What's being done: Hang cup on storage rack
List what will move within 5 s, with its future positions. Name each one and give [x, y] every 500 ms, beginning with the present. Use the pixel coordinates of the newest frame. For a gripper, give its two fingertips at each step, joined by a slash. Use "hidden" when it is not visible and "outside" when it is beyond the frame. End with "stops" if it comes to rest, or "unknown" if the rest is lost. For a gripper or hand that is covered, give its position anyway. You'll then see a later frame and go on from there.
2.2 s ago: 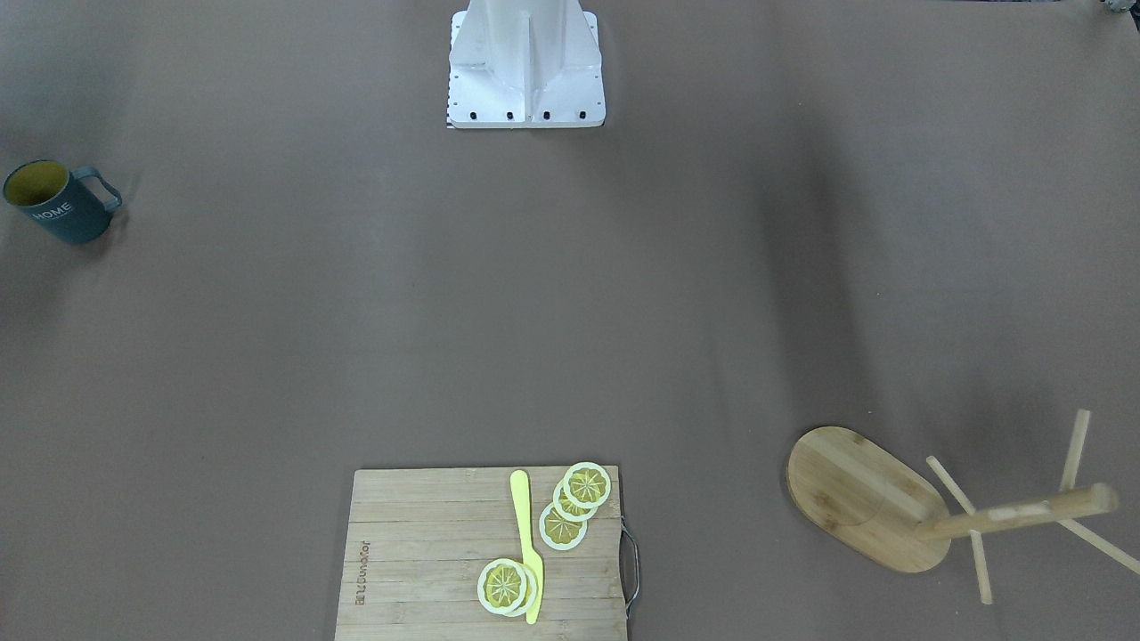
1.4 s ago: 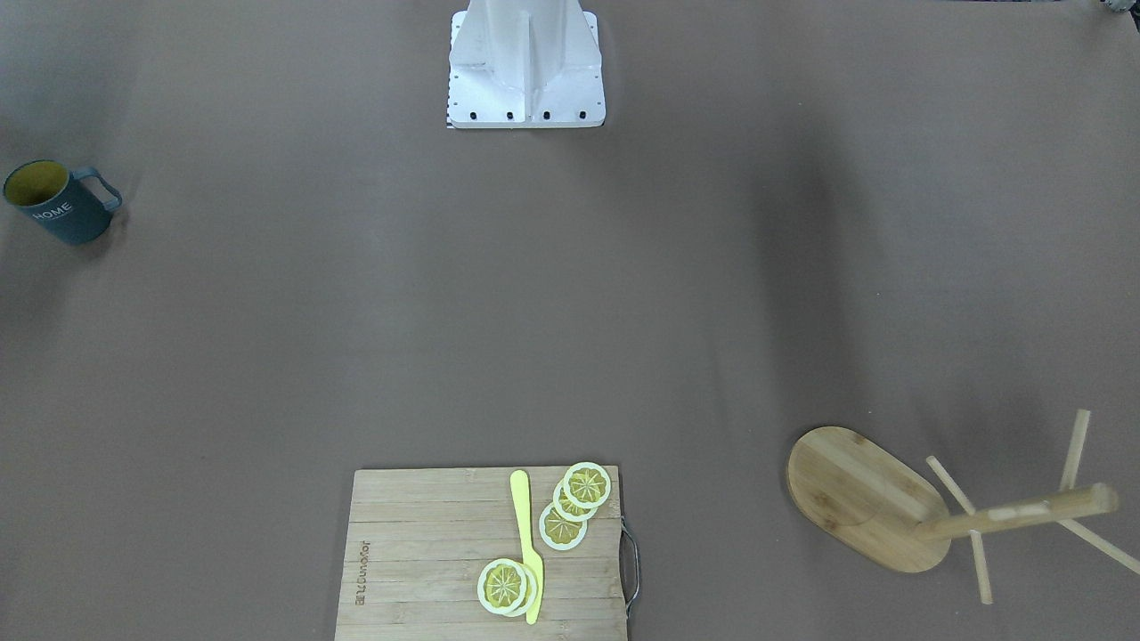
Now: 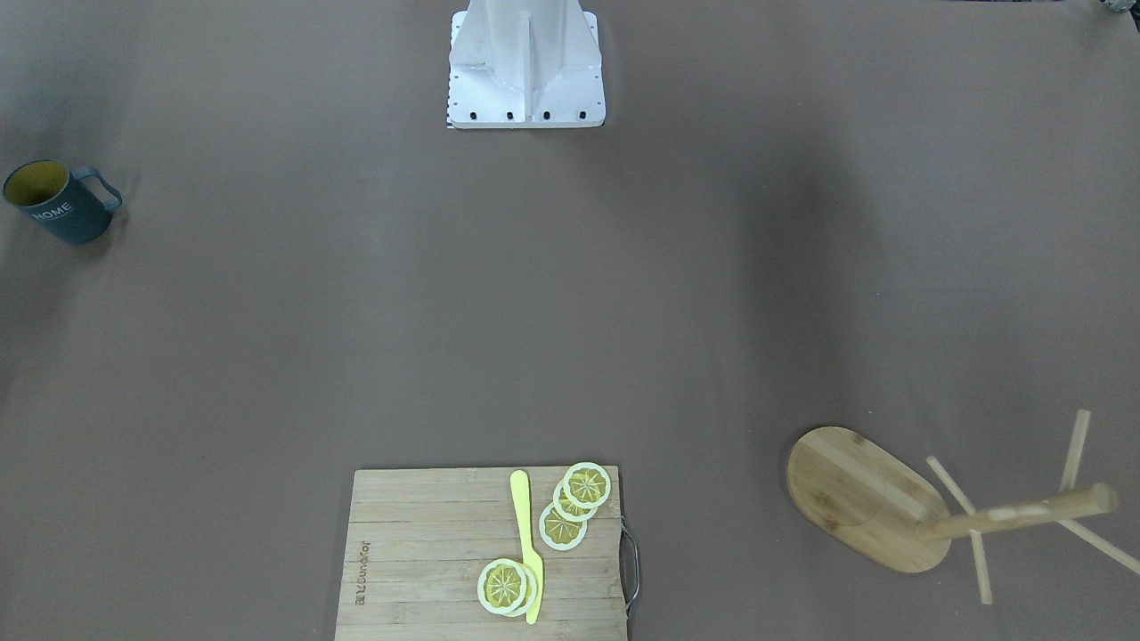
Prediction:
blue mug with yellow interior: [61, 201] [61, 201] [61, 201] [61, 201] [61, 201] [61, 201] [61, 201] [61, 203] [60, 207] [60, 231] [59, 255]
robot's right gripper: outside outside outside outside [9, 173]/outside [17, 178]/outside [33, 184]/outside [17, 193]/[3, 195] [14, 195]/[10, 195] [17, 203]/[14, 204] [3, 241]/outside

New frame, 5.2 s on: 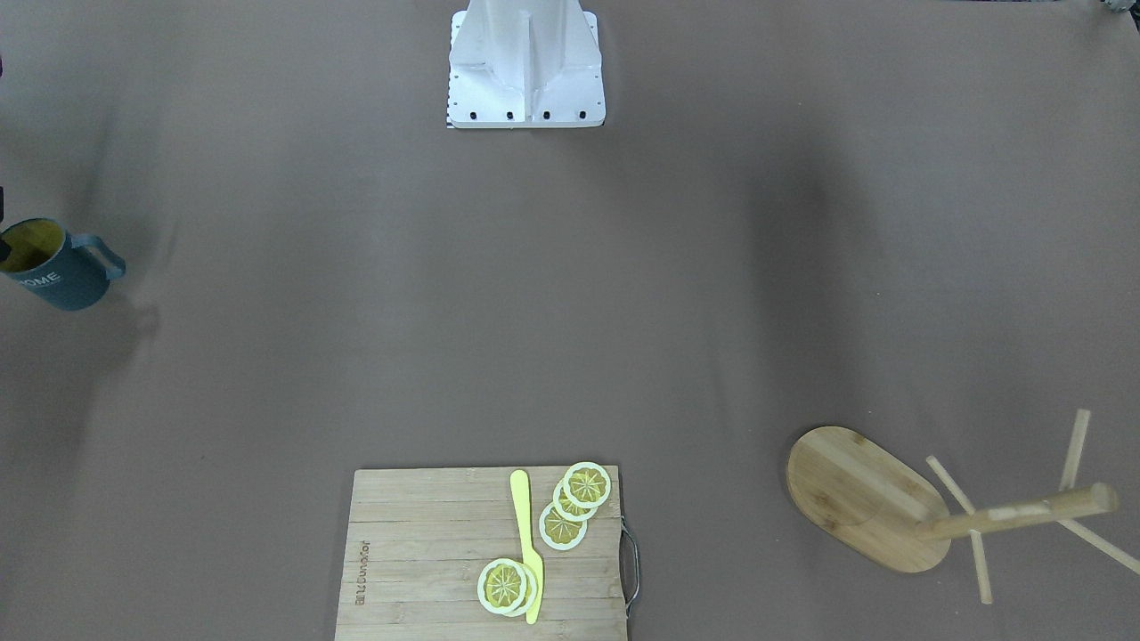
blue mug with yellow interior: [59, 264] [124, 301] [273, 290] [431, 273] [492, 272] [518, 277] [529, 280] stops
robot's left gripper: outside outside outside outside outside outside outside outside outside/[1136, 257] [1059, 305]/[988, 269] [955, 313]/[890, 276]
robot's right gripper: [9, 261]/[5, 262] [66, 290]/[63, 290] [229, 266]/[225, 266] [399, 249]/[395, 248] [487, 253]/[485, 252] [500, 257]/[498, 256] [513, 260]/[494, 254] [524, 262]/[461, 248] [435, 297]/[364, 285] [307, 334]/[228, 326] [123, 344]/[31, 345]

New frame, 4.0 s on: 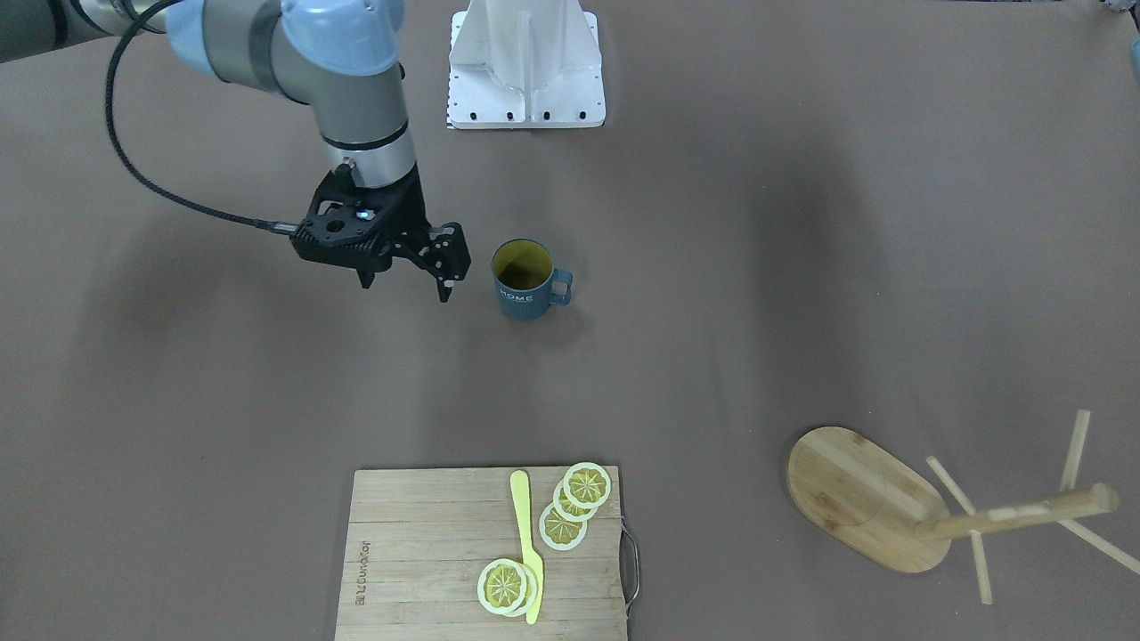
robot's left gripper: outside [1071, 305]/[999, 268] [965, 313]/[899, 276] [831, 313]/[771, 276] [711, 288]/[657, 253] [649, 281]/[598, 247] [619, 295]/[572, 263] [603, 299]/[561, 271] [594, 300]/[558, 275] [591, 300]/[557, 277] [584, 302]/[555, 282]
robot's right gripper: [445, 294]/[375, 281] [321, 331]/[243, 323] [141, 345]/[50, 345] outside outside outside outside stops

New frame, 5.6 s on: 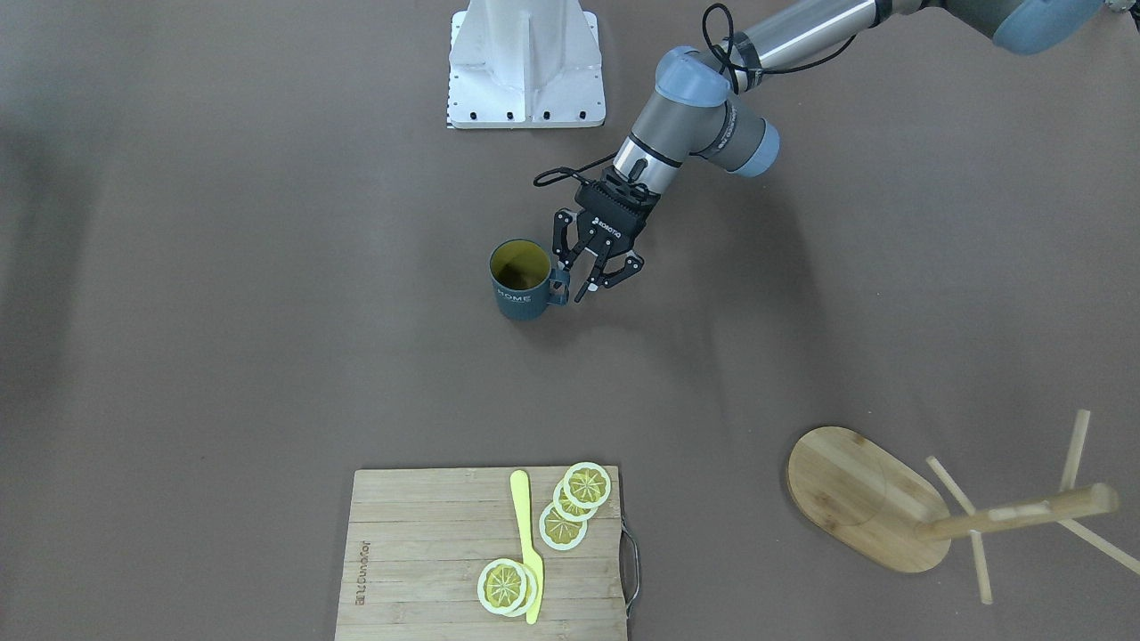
blue mug with yellow interior: [525, 280] [526, 275] [527, 270] [530, 272] [542, 288] [552, 305] [561, 320] [561, 319] [604, 344] [652, 372] [712, 411]
robot's left gripper: [575, 299]/[556, 286] [571, 299]/[555, 289] [564, 296]/[561, 294] [560, 294]/[557, 292] [572, 308]/[569, 306] [593, 330]/[589, 329] [601, 340]/[598, 339] [594, 336]/[591, 335] [600, 337]/[599, 336] [650, 372]/[650, 372] [705, 409]/[707, 409]

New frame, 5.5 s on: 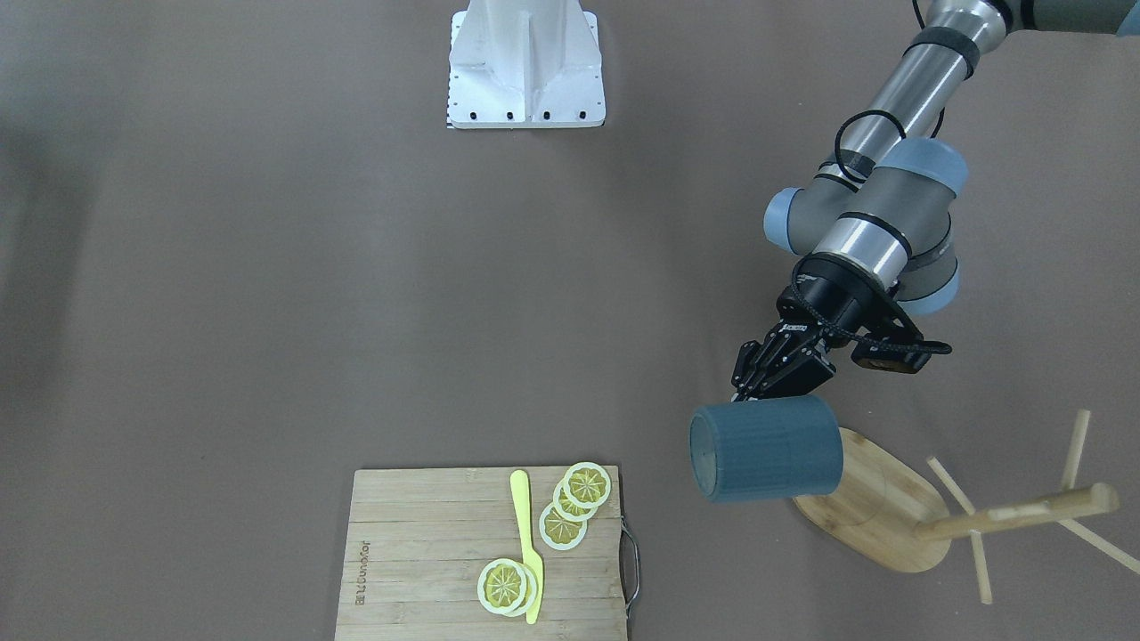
blue mug with yellow interior: [766, 447] [827, 471] [889, 495] [938, 512] [955, 510] [965, 506] [974, 502] [976, 503] [978, 504] [978, 504] [984, 522]
robot's left gripper: [725, 433]/[727, 434] [772, 446]/[776, 447] [844, 483]/[849, 485] [868, 488]/[873, 490] [885, 487]/[890, 488] [897, 484]/[902, 485] [906, 478]/[910, 480] [908, 479]/[913, 481] [909, 480]/[913, 482] [909, 480]/[914, 482] [898, 475]/[934, 487]

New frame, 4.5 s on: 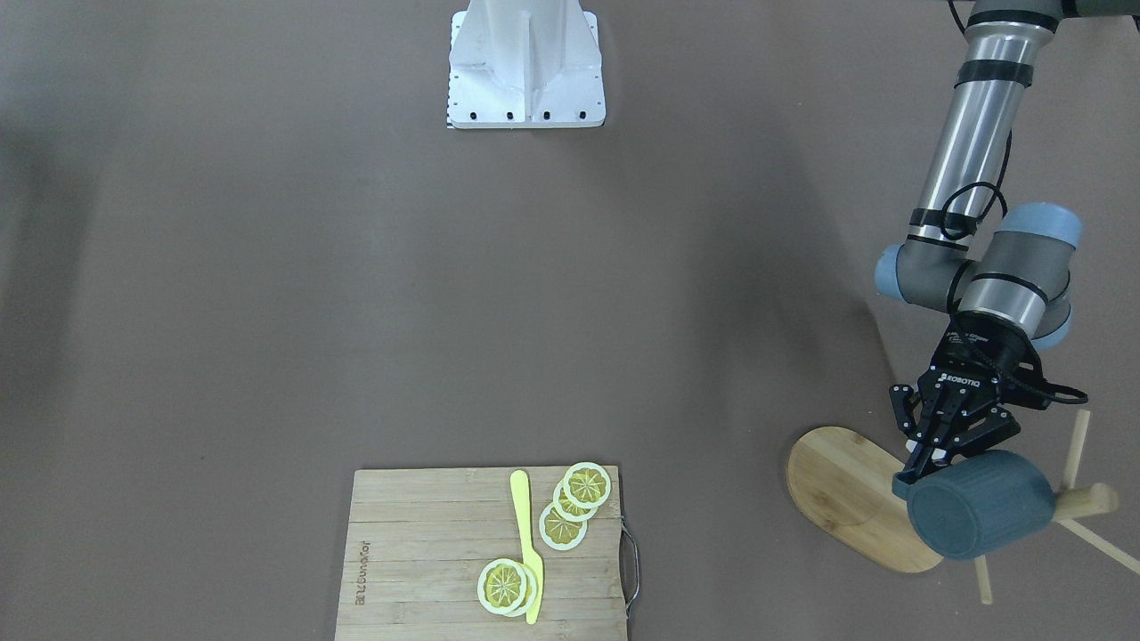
blue mug with yellow interior: [978, 504] [984, 522] stops
robot's left gripper: [909, 480]/[914, 482] [898, 475]/[934, 487] [881, 457]/[961, 483] [882, 426]/[965, 448] [883, 377]/[968, 384] [867, 348]/[929, 332] [860, 335]/[882, 295] [884, 338]/[871, 283] [905, 348]/[862, 291] [921, 353]/[861, 304] [964, 379]/[896, 339]

